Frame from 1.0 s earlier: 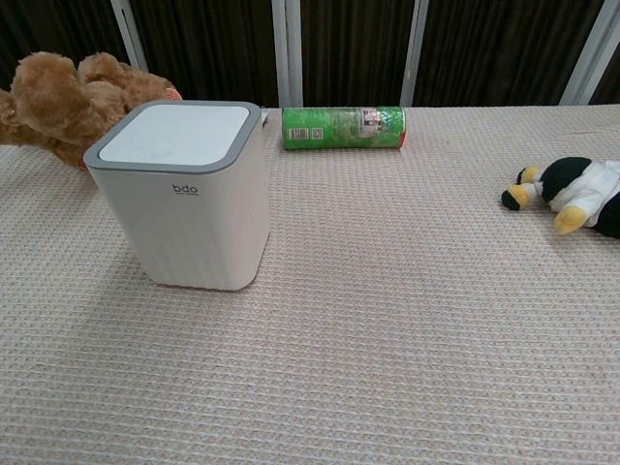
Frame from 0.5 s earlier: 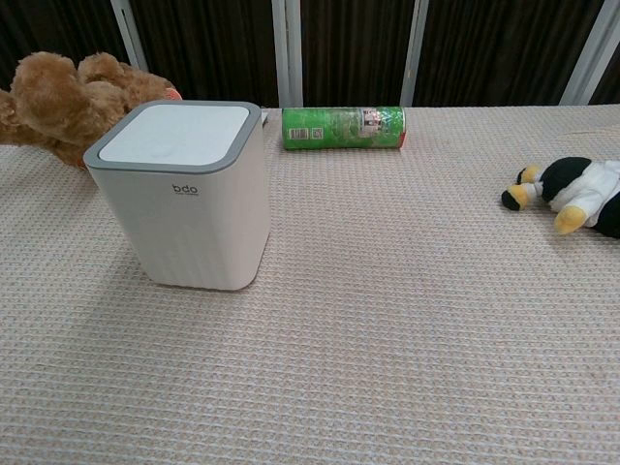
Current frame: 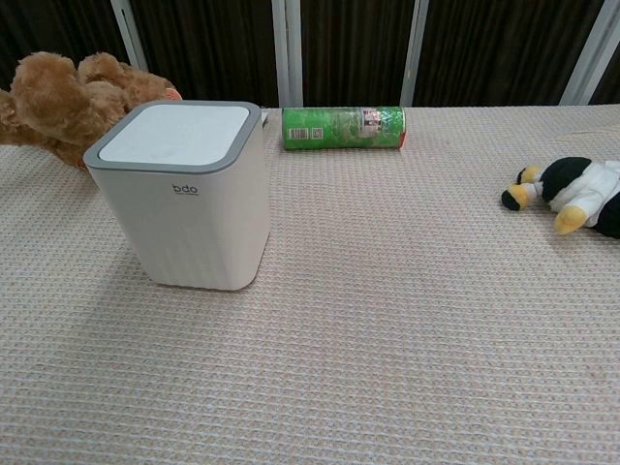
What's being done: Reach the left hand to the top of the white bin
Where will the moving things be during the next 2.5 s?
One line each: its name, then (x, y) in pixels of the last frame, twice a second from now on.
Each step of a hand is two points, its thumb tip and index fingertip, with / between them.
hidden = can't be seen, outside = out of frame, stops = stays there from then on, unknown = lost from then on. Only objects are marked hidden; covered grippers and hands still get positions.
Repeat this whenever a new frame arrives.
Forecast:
left robot hand: outside outside outside (11, 75)/(67, 81) (64, 119)/(134, 126) (90, 139)/(163, 145)

